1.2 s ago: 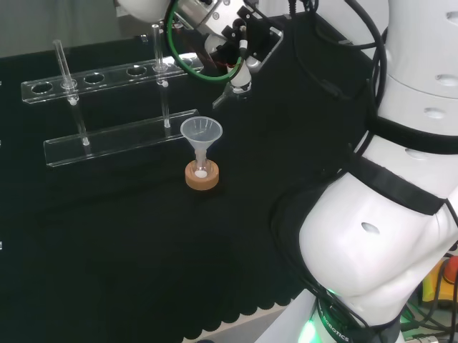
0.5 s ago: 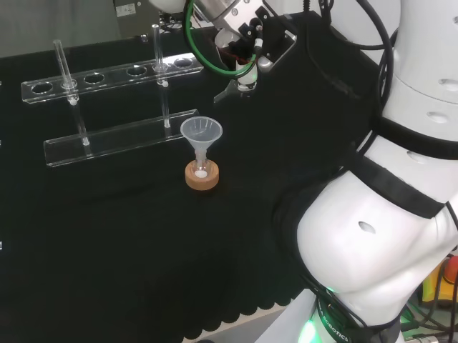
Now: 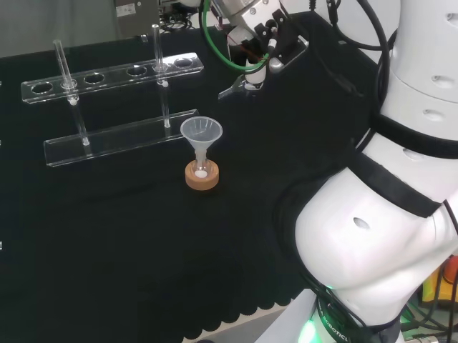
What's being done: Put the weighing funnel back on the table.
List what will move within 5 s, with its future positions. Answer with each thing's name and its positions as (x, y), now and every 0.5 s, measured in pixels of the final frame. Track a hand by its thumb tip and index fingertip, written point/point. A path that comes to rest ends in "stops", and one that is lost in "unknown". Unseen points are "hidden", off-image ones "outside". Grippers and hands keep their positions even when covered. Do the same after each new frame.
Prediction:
glass weighing funnel: (237, 86) (242, 90) (243, 97) (238, 107) (234, 116) (231, 124) (229, 131) stops
robot hand: (250, 87)/(239, 73) (255, 92)/(244, 77) (257, 99)/(246, 84) (252, 109)/(241, 95) (248, 120)/(237, 106) (244, 128)/(234, 114) (240, 136)/(230, 122) stops

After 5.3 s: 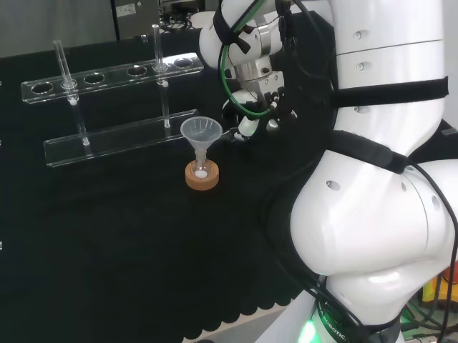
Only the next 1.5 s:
robot hand: (239, 137)/(228, 123) (241, 134)/(228, 115) (244, 122)/(232, 99) (248, 112)/(235, 88)

